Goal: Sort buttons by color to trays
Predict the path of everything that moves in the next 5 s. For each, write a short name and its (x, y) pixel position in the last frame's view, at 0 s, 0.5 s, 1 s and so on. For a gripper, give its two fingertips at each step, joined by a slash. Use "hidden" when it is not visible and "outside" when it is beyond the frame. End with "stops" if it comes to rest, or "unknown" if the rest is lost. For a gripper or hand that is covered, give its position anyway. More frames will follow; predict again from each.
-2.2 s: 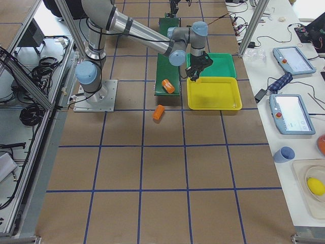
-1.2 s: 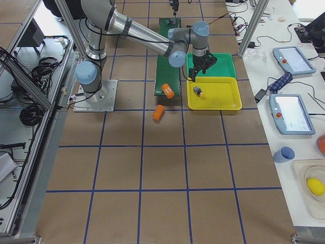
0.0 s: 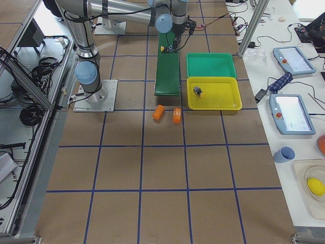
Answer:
yellow push button: (166, 49) (166, 51) (166, 53) (166, 54) (166, 56) (167, 57) (178, 57) (190, 56) (200, 60) (206, 69) (208, 79)
robot's left gripper: (177, 0)/(171, 3) (175, 4)/(169, 6) (174, 5)/(170, 6) (176, 4)/(174, 6) (176, 13)/(177, 17) (172, 19)/(174, 22) (171, 20)/(174, 25) (174, 10)/(177, 16) outside/(180, 2) stops
robot's right gripper: (179, 44)/(176, 53) (174, 47)/(173, 56) (175, 46)/(176, 55) (174, 49)/(175, 57) (171, 53)/(172, 61) (168, 57)/(169, 62) (169, 57)/(170, 61) (186, 55)/(186, 59) (201, 57)/(202, 61) (210, 69)/(211, 73) (212, 80)/(213, 84)

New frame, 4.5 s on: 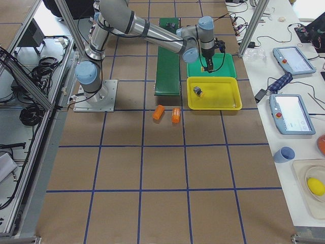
yellow push button: (206, 69) (208, 79) (210, 88) stops
green push button: (171, 25) (171, 27) (171, 29) (171, 35) (171, 41) (171, 46) (170, 48) (170, 49) (170, 51) (170, 52) (170, 54)
green push button: hidden hidden hidden hidden hidden (170, 32) (170, 34) (170, 35) (170, 37) (170, 39) (170, 40)
robot's right gripper: (210, 69)/(211, 73) (212, 80)/(213, 84) (210, 70)/(212, 80) (193, 51)/(195, 60) (182, 43)/(184, 52) (178, 46)/(180, 54) (176, 45)/(178, 54) (174, 42)/(176, 51) (175, 43)/(177, 52) (173, 45)/(175, 54) (172, 46)/(174, 56)

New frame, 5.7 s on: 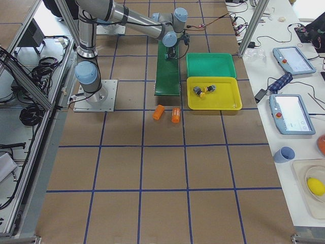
green push button: (170, 56) (172, 53) (181, 53) (201, 57) (200, 62) (200, 66) (199, 69) stops
green push button: hidden hidden (170, 45) (170, 46) (170, 48) (170, 49) (170, 51) (170, 52) (170, 54) (170, 56) (170, 58)
robot's right gripper: (169, 52)/(171, 60) (170, 55)/(171, 58) (184, 52)/(184, 55) (201, 58)/(202, 61) (200, 65)/(200, 68) (199, 60)/(200, 68) (189, 47)/(190, 56) (178, 48)/(178, 57) (175, 49)/(174, 58) (176, 51)/(175, 60) (176, 54)/(174, 63)

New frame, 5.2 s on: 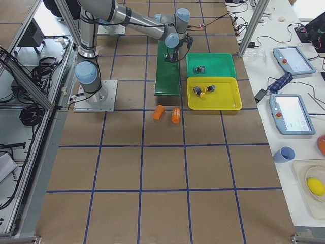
green push button: (170, 58) (174, 55) (179, 52) (192, 57) (203, 61) (203, 62) stops
robot's right gripper: (175, 55)/(174, 63) (172, 58)/(171, 62) (179, 52)/(179, 56) (201, 54)/(201, 58) (206, 59)/(207, 64) (203, 49)/(205, 58) (189, 42)/(188, 51) (166, 43)/(164, 52) (165, 42)/(163, 52) stops

